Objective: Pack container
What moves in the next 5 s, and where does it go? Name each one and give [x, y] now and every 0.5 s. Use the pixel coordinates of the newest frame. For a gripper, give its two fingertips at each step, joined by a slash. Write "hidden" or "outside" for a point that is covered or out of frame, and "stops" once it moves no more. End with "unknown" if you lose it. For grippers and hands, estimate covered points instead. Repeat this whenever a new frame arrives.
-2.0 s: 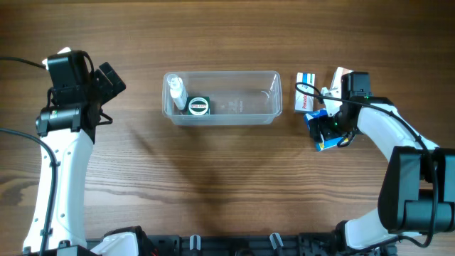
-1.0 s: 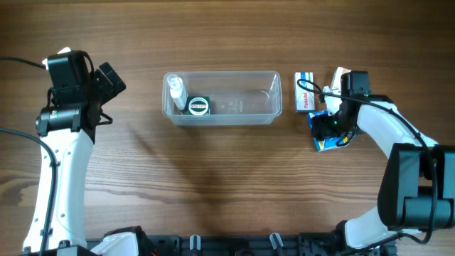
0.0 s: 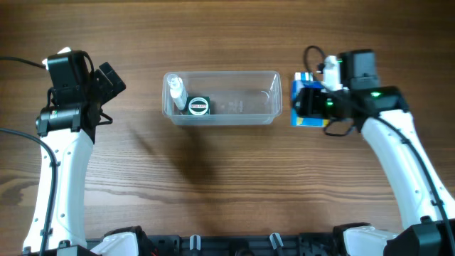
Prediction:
blue and yellow VapoDrops box: [310, 104] [270, 97] [247, 93] [250, 98] [251, 98] [256, 105] [257, 108] stops
robot's right gripper: [291, 103]/[318, 105] [244, 87]/[271, 84] [236, 94]/[263, 90] [238, 98]/[264, 95] [240, 98]/[266, 95] [245, 99]/[271, 96] [242, 99]/[274, 96] [249, 88]/[256, 88] [250, 96]/[250, 96] [251, 96]/[252, 96] [253, 93]/[254, 93]

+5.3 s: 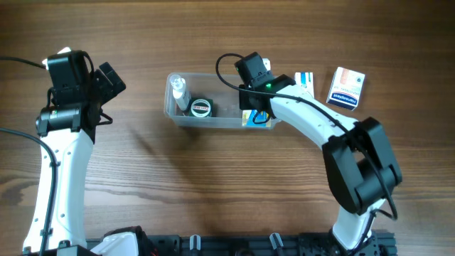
white Hansaplast box: [346, 88] [346, 88] [346, 88] [346, 88] [346, 88] [346, 88] [345, 88] [329, 87] [290, 83] [252, 79] [223, 87]
robot's right gripper: [253, 97]/[254, 97] [254, 96]/[254, 96] [284, 76]/[287, 77] [342, 69]/[377, 81] [329, 81]/[361, 89] [329, 74]/[361, 80] [329, 85]/[357, 90] [333, 85]/[355, 89] [330, 69]/[354, 77] [244, 72]/[267, 75] [209, 86]/[232, 86]

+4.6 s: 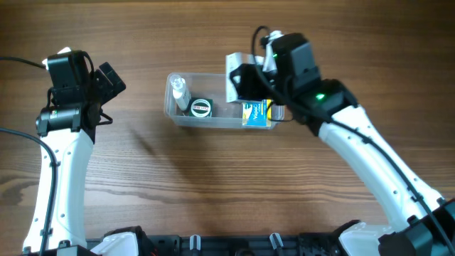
white Hansaplast box: [245, 78] [220, 89] [225, 93] [229, 98] [229, 104] [228, 108] stops
robot's right gripper: [230, 76]/[254, 78] [207, 87]/[230, 87] [215, 92]/[238, 92] [217, 94]/[240, 96] [215, 100]/[244, 102] [217, 97]/[249, 98] [287, 82]/[322, 88] [302, 95]/[304, 95] [297, 79]/[324, 81] [291, 91]/[320, 90] [294, 95]/[315, 94]

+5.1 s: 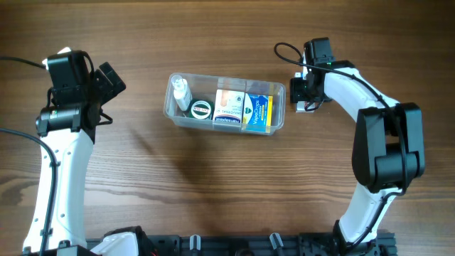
narrow white Panadol box: [305, 92] [308, 86] [288, 89] [268, 92] [256, 102] [253, 107] stops
robot's right gripper: [294, 95]/[315, 95] [300, 89]/[316, 88] [304, 72]/[322, 69] [270, 98]/[283, 86] [248, 108]/[257, 91] [251, 113]/[258, 97] [244, 111]/[261, 82] [269, 84]/[303, 74] [282, 77]/[317, 74] stops

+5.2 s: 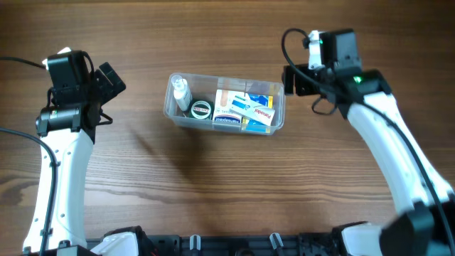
robot's left gripper: [78, 96]/[111, 75] [78, 96]/[111, 75] [78, 96]/[111, 75] [78, 96]/[111, 75] [78, 96]/[111, 75] [78, 96]/[111, 75] [75, 136]/[109, 114] [91, 179]/[123, 158] [88, 150]/[121, 134] [107, 141]/[140, 132] [112, 138]/[148, 133]
robot's right gripper: [285, 77]/[320, 73] [311, 124]/[351, 117] [318, 125]/[362, 116] [315, 133]/[354, 127] stops

